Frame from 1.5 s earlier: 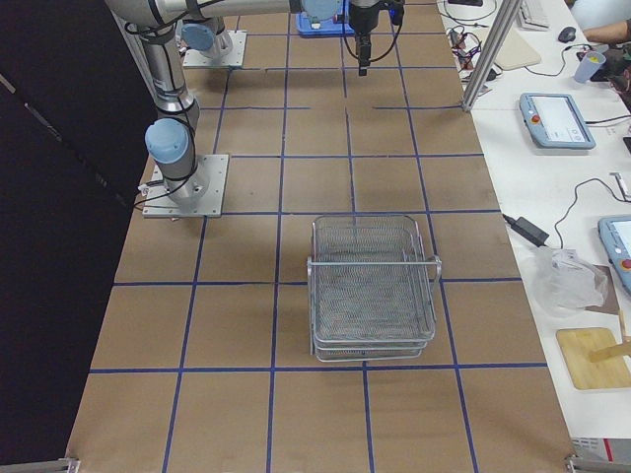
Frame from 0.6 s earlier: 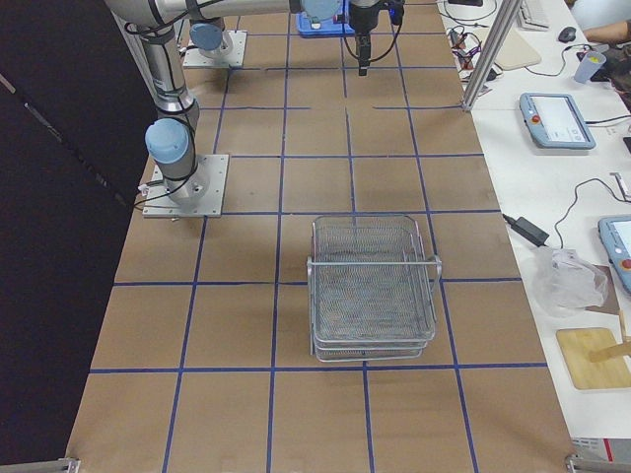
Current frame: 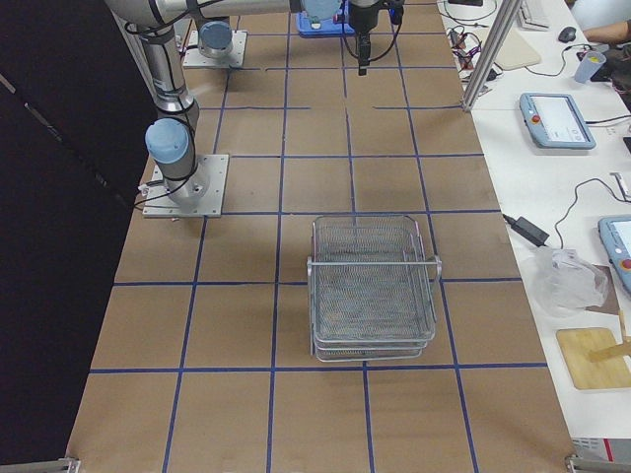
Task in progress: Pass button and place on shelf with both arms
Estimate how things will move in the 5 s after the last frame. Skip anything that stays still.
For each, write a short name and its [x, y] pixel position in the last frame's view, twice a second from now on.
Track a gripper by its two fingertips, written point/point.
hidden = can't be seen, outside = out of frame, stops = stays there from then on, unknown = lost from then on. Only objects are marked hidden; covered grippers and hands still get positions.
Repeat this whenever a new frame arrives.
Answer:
robot's left gripper: outside/[340, 7] [337, 3]/[338, 13] [340, 14]/[339, 23] [339, 17]/[339, 25] [342, 16]/[341, 20] [355, 19]/[350, 22] [367, 41]/[359, 42] [370, 56]/[360, 57] [366, 54]/[356, 54] [360, 54]/[349, 54] [358, 54]/[347, 54]
robot's right gripper: [360, 55]/[362, 74] [360, 56]/[362, 75] [359, 56]/[362, 76] [359, 57]/[361, 77] [359, 57]/[361, 76] [359, 58]/[362, 77] [357, 62]/[369, 81] [359, 71]/[379, 90] [343, 56]/[370, 72] [336, 37]/[368, 43] [337, 33]/[370, 33]

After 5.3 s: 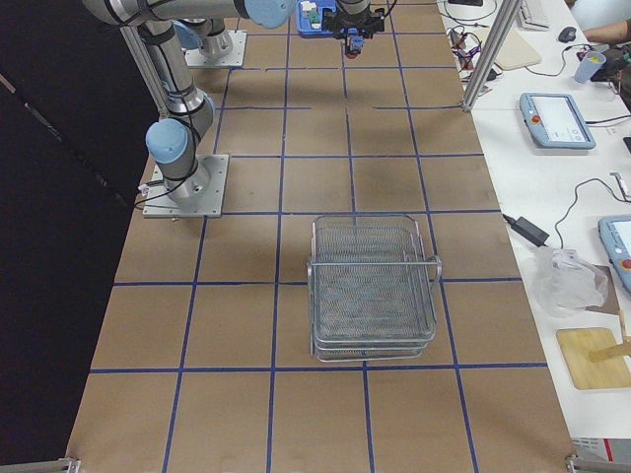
red push button: [353, 47] [353, 47] [352, 47] [351, 46] [350, 46] [349, 47] [354, 70] [369, 126] [376, 189] [378, 227] [378, 237]
robot's left gripper: [359, 52]/[347, 53] [359, 51]/[347, 51] [359, 52]/[348, 52] [358, 49]/[347, 50] [357, 49]/[346, 49] [358, 44]/[341, 45] [368, 37]/[337, 40] [369, 30]/[341, 34] [362, 9]/[339, 10] outside outside
robot's right gripper: [337, 35]/[371, 37] [338, 40]/[371, 43] [335, 38]/[367, 41] [334, 41]/[365, 44] [342, 41]/[357, 42] [344, 42]/[355, 43] [345, 47]/[357, 47] [364, 117]/[376, 119] [374, 190]/[386, 192] [370, 224]/[383, 227] [371, 235]/[383, 238]

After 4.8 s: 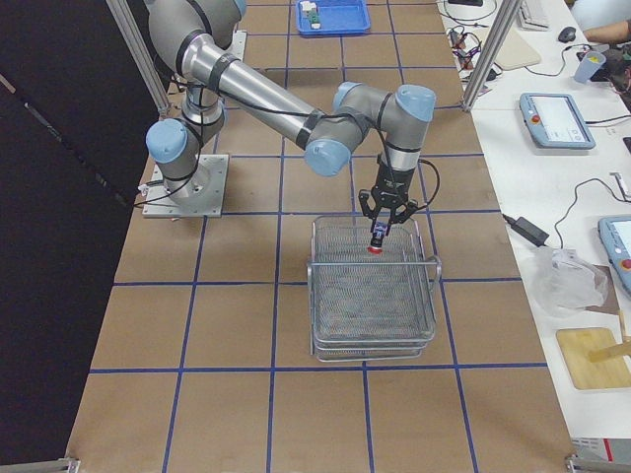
robot's right gripper: [372, 233]/[385, 236] [370, 236]/[382, 239] [365, 232]/[387, 237] [364, 229]/[388, 234] [352, 183]/[383, 193] [344, 117]/[370, 132] [342, 71]/[360, 87] [349, 57]/[354, 78] [353, 62]/[355, 82] [353, 55]/[352, 75] [351, 58]/[351, 78]

